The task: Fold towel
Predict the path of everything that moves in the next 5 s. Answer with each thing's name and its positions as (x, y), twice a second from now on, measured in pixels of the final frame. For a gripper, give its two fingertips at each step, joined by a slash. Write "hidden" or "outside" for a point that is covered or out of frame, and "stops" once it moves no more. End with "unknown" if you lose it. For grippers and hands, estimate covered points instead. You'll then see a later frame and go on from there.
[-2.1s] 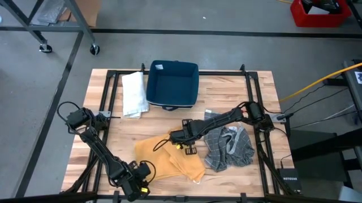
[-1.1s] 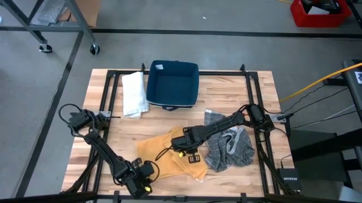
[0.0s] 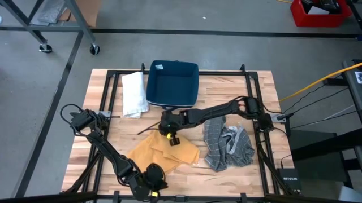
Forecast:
robot's left gripper: (168, 184)/(168, 186) (163, 151)/(163, 151) (164, 152)/(165, 152) (167, 161)/(168, 161) (168, 160)/(168, 160) (172, 165)/(174, 171) (171, 165)/(172, 169) (165, 159)/(166, 163) (161, 156)/(163, 160) (165, 156)/(166, 159) (166, 153)/(167, 157)
robot's right gripper: (163, 134)/(162, 131) (180, 142)/(180, 139) (187, 152)/(186, 150) (185, 153)/(184, 150) (183, 153)/(183, 150) (184, 153)/(183, 150) (184, 153)/(183, 150) (193, 152)/(192, 149) (213, 148)/(213, 145) (213, 149)/(213, 147) (211, 150)/(211, 148)

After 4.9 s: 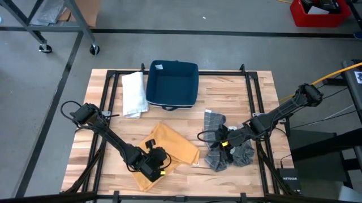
robot's left gripper: (166, 153)/(167, 157) (163, 160)/(164, 163) (163, 157)/(166, 164) (161, 155)/(165, 162) (165, 148)/(169, 154) (159, 152)/(160, 153) (157, 155)/(158, 158) (160, 154)/(164, 161) (162, 149)/(167, 155) (164, 152)/(165, 153) (163, 149)/(163, 149)

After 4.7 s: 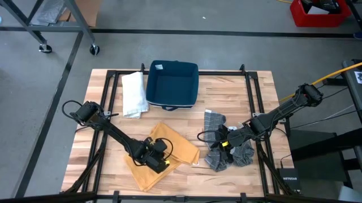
orange towel: (159, 156) (157, 154) (154, 153) (150, 153) (146, 155) (145, 156) (144, 157) (143, 158) (143, 159) stops
robot's left gripper: (164, 152)/(164, 152) (160, 145)/(160, 145) (152, 138)/(152, 138) (147, 143)/(147, 143) (140, 146)/(140, 146) (141, 147)/(141, 147) (139, 147)/(139, 147) (137, 151)/(137, 151) stops
robot's right gripper: (211, 151)/(211, 148) (211, 151)/(211, 148) (211, 151)/(211, 148) (211, 151)/(211, 148) (211, 151)/(211, 148) (208, 151)/(207, 148) (191, 151)/(192, 149) (179, 147)/(180, 146) (176, 149)/(177, 147) (176, 150)/(177, 149) (172, 153)/(173, 152)

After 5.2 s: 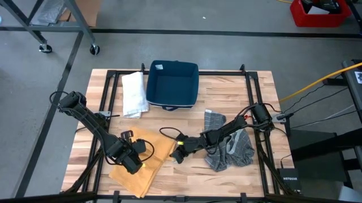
orange towel: (141, 161) (141, 163) (140, 165) (139, 166) (140, 166) (143, 164) (150, 156) (163, 153) (167, 153) (170, 159) (171, 160)
robot's left gripper: (137, 150)/(137, 150) (130, 147)/(130, 147) (126, 154)/(126, 155) (121, 158)/(123, 164) (129, 152)/(131, 156) (130, 152)/(131, 155) (129, 151)/(131, 154) (134, 150)/(136, 152) (147, 150)/(149, 152) (148, 170)/(150, 172) (149, 170)/(150, 172)
robot's right gripper: (170, 156)/(170, 155) (166, 161)/(166, 161) (164, 169)/(164, 169) (161, 179)/(162, 176) (161, 164)/(163, 161) (166, 152)/(169, 148) (175, 144)/(177, 140) (191, 143)/(193, 137) (190, 145)/(192, 140) (187, 145)/(188, 140) (183, 145)/(184, 138)

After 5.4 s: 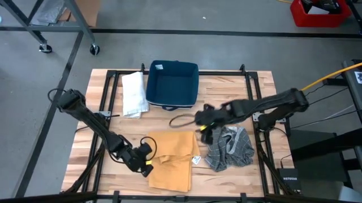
orange towel: (171, 160) (171, 160) (171, 160) (171, 160) (171, 160) (171, 160) (171, 160) (170, 159) (169, 158) (168, 153) (166, 151)
robot's left gripper: (151, 166)/(153, 168) (142, 147)/(144, 149) (143, 137)/(146, 139) (146, 138)/(149, 138) (146, 136)/(148, 137) (148, 135)/(151, 135) (149, 135)/(151, 135) (150, 136)/(151, 136) (150, 135)/(150, 135) (149, 126)/(149, 126) (149, 127)/(149, 127)
robot's right gripper: (196, 132)/(197, 126) (208, 126)/(208, 121) (204, 131)/(206, 130) (199, 133)/(201, 132) (199, 135)/(203, 134) (196, 135)/(199, 134) (192, 136)/(196, 135) (189, 138)/(191, 136) (188, 135)/(188, 135) (184, 124)/(184, 124) (181, 129)/(181, 129)

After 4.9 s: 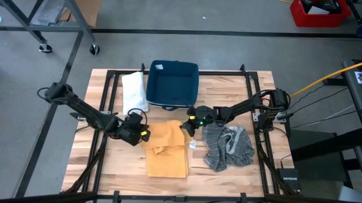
orange towel: (167, 149) (166, 151) (168, 145) (169, 147) (169, 148) (169, 152) (170, 161) (171, 169) (172, 174) (173, 179) (173, 179)
robot's left gripper: (149, 126)/(149, 126) (148, 129)/(148, 129) (148, 130)/(149, 130) (147, 133)/(149, 135) (148, 131)/(149, 132) (153, 138)/(153, 138) (151, 153)/(151, 153) (157, 167)/(157, 167) (153, 185)/(153, 185) (145, 192)/(145, 192) (142, 185)/(143, 188)
robot's right gripper: (181, 127)/(181, 127) (180, 129)/(180, 129) (185, 126)/(185, 126) (188, 128)/(188, 128) (188, 128)/(188, 128) (187, 135)/(187, 135) (191, 153)/(191, 153) (194, 159)/(194, 159) (200, 175)/(200, 175) (201, 184)/(201, 184) (202, 186)/(201, 183)

